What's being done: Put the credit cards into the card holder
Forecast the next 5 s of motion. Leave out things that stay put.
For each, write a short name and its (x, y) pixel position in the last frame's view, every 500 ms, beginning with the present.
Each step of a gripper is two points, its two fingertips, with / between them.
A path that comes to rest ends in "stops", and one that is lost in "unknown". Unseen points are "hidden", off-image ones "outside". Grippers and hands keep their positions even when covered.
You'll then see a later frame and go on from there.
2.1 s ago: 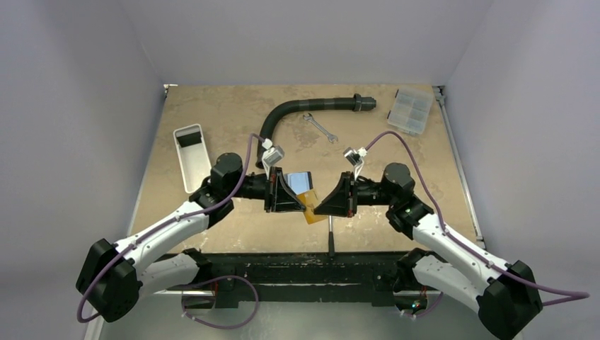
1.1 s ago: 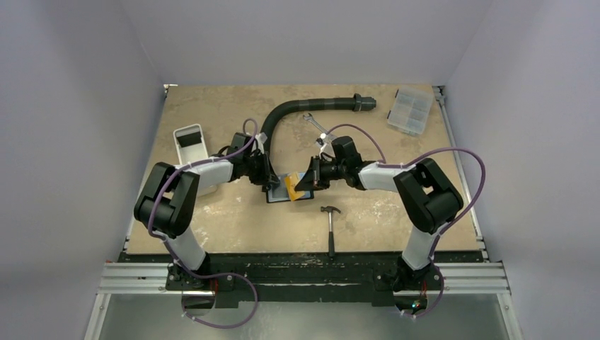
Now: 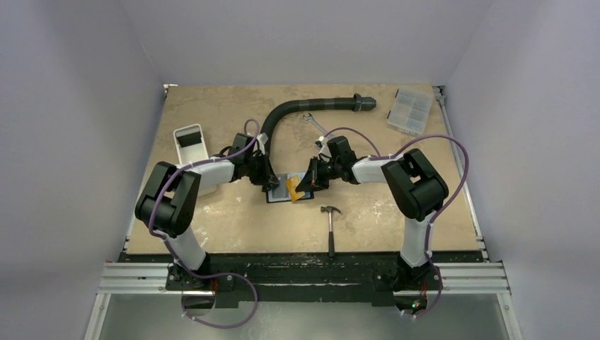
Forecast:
orange credit card: (296, 189) (293, 186) (292, 184) (292, 183) (292, 183) (292, 183) (291, 184) (290, 185) (288, 187) stops
robot's right gripper: (297, 190)/(297, 190) (294, 185)/(294, 186) (294, 185)/(294, 185) (293, 185)/(293, 185) (293, 185)/(293, 185) (292, 185)/(292, 185) (290, 187)/(290, 187) (291, 189)/(291, 189) (285, 190)/(285, 190) (284, 189)/(290, 193) (292, 193)/(293, 193)

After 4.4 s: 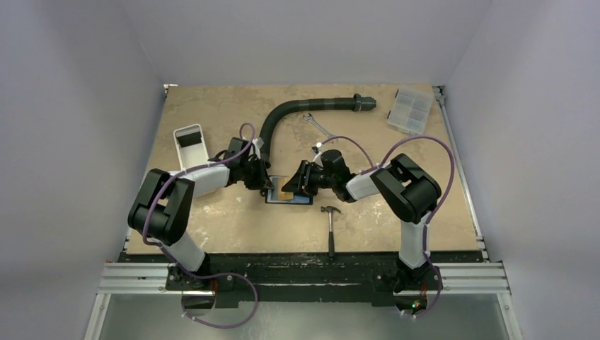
robot's left gripper: (272, 187)/(273, 186) (272, 187)/(273, 187) (271, 189)/(272, 189) (271, 189)/(272, 189) (264, 188)/(265, 187) (264, 193)/(265, 193) (265, 193)/(266, 193) (261, 194)/(264, 193) (222, 162)/(239, 155) (180, 139)/(189, 115) (192, 146)/(192, 123)
robot's right gripper: (283, 189)/(289, 192) (291, 192)/(293, 193) (289, 193)/(289, 193) (286, 193)/(286, 193) (285, 194)/(286, 194) (285, 194)/(285, 194) (281, 193)/(281, 193) (283, 192)/(290, 193) (292, 185)/(302, 181) (299, 186)/(309, 181) (300, 185)/(309, 180)

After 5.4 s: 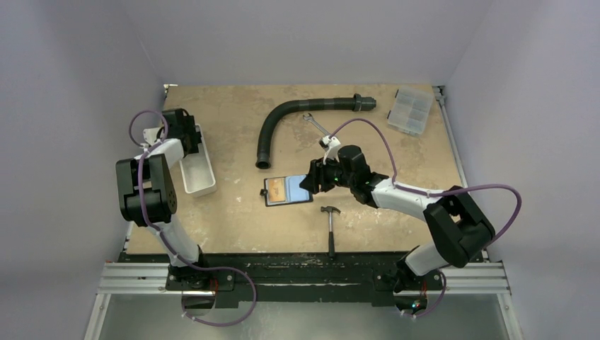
black credit card: (189, 139) (189, 139) (189, 139) (189, 139) (189, 139) (189, 138) (189, 136) (189, 134) (197, 134) (222, 137) (247, 141)
robot's left gripper: (195, 142)/(192, 121) (193, 142)/(190, 125) (190, 137)/(189, 130) (191, 143)/(188, 126) (192, 142)/(189, 128) (189, 137)/(188, 131) (189, 136)/(188, 131) (187, 131)/(187, 128) (185, 126)/(185, 124) (204, 100)/(205, 99) (243, 142)/(244, 142)

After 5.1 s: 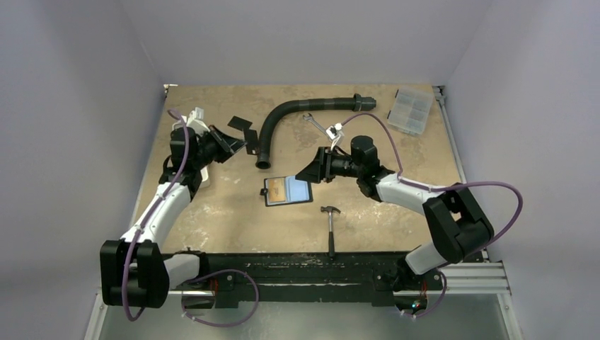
black credit card: (251, 142) (277, 153) (299, 165) (302, 168) (300, 175) (294, 179) (289, 184) (283, 189) (284, 187) (287, 186) (289, 186)
robot's left gripper: (245, 142)/(245, 141) (274, 153)/(275, 153) (290, 164)/(291, 164) (292, 168)/(294, 167) (292, 172)/(293, 172) (271, 186)/(272, 185) (275, 191)/(275, 190) (278, 187)/(279, 187) (280, 186)/(281, 185) (279, 185)/(280, 185) (285, 186)/(285, 185)
robot's right gripper: (296, 176)/(302, 175) (300, 164)/(300, 169) (305, 165)/(303, 168) (304, 169)/(304, 169) (303, 173)/(304, 174) (303, 177)/(303, 177) (303, 185)/(303, 185) stops

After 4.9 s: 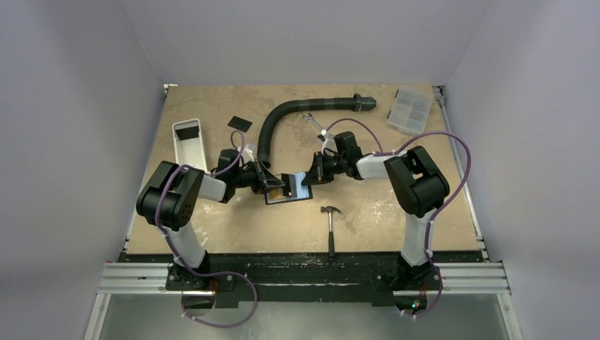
black credit card: (289, 185) (292, 189) (292, 189) (296, 188) stops
robot's left gripper: (284, 184)/(284, 184) (282, 187)/(287, 185) (280, 189)/(287, 187) (292, 188)/(297, 186) stops

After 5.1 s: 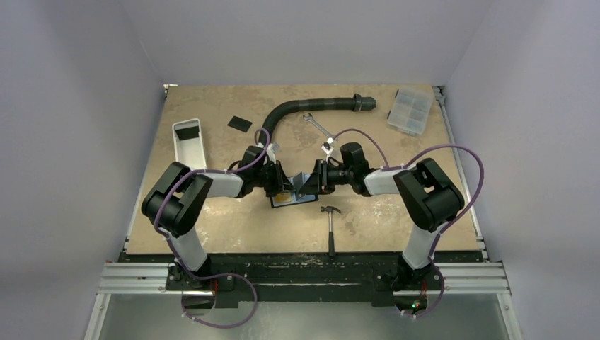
black credit card: (298, 184) (291, 187) (285, 191) stops
black credit card: (240, 123) (240, 123) (240, 123) (240, 123) (240, 123) (240, 124) (240, 130) (245, 164) (248, 176) stops
robot's left gripper: (294, 190)/(295, 189) (289, 192)/(293, 191) (263, 183)/(269, 181) (251, 172)/(263, 169) (237, 133)/(248, 125) (246, 108)/(255, 102) (236, 121)/(245, 114) (239, 162)/(249, 155) (233, 181)/(246, 174) (238, 173)/(245, 169) (235, 176)/(239, 173)
robot's right gripper: (299, 191)/(303, 192) (297, 188)/(302, 190) (284, 188)/(290, 189) (283, 191)/(292, 191) (294, 186)/(305, 184) (298, 188)/(309, 187) (299, 186)/(310, 184) (298, 188)/(309, 185) (272, 199)/(282, 196) (256, 180)/(267, 182) (249, 177)/(259, 179)

